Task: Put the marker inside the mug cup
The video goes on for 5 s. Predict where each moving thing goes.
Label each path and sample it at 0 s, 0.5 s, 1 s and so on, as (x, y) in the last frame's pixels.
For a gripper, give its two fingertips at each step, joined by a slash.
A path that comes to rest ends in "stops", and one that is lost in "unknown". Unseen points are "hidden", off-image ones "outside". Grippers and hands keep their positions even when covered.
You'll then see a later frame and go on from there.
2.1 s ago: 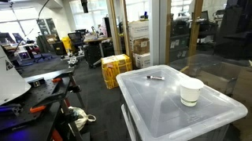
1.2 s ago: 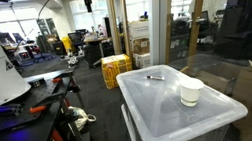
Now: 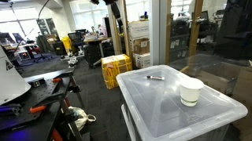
gripper: (122, 25)/(121, 24) (132, 38)/(131, 34) (139, 50)/(138, 46) (143, 59)/(142, 54) (145, 63)/(144, 58) (146, 63)/(145, 57) (146, 66)/(146, 60) (148, 72)/(148, 66) (151, 75)/(151, 69) (153, 77)/(154, 71) (155, 77)/(155, 74)

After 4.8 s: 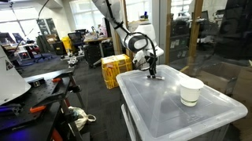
black and white marker: (156, 78) (157, 76) (156, 75) (156, 73) (159, 71) (159, 69) (160, 67) (160, 65) (160, 64) (159, 62) (155, 58)
gripper: (154, 78)/(155, 73) (155, 77)/(155, 75) (155, 76)/(155, 74) (155, 74)/(155, 72) (157, 72)/(157, 70) (157, 70)/(157, 69) (157, 68)/(158, 68) (158, 66)/(159, 66) (157, 66)/(158, 66) (156, 64)/(158, 64) (151, 60)/(154, 60)

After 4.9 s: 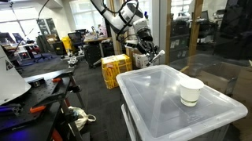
black and white marker: (156, 58) (150, 52) (152, 51) (152, 52) (153, 52) (161, 48) (173, 43) (182, 45) (187, 52) (190, 59) (191, 65)
gripper: (152, 61)/(155, 61) (146, 56)/(150, 57) (149, 55)/(152, 55) (148, 56)/(152, 57) (150, 56)/(154, 56) (157, 53)/(162, 53) (170, 50)/(175, 49) (180, 51)/(184, 50) (184, 57)/(188, 56) (186, 65)/(190, 64) (187, 70)/(191, 69)

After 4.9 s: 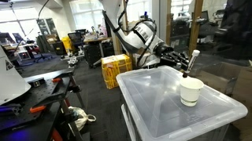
black and white marker: (191, 64) (192, 68) (191, 75) (191, 83) (190, 90) stops
gripper: (187, 69)/(191, 68) (188, 73)/(191, 72) (191, 75)/(194, 74) (191, 77)/(196, 74) (185, 77)/(198, 71) (183, 76)/(198, 70) (178, 70)/(193, 65) (171, 66)/(183, 60) (162, 58)/(169, 53) (154, 54)/(158, 50) (149, 54)/(149, 51)

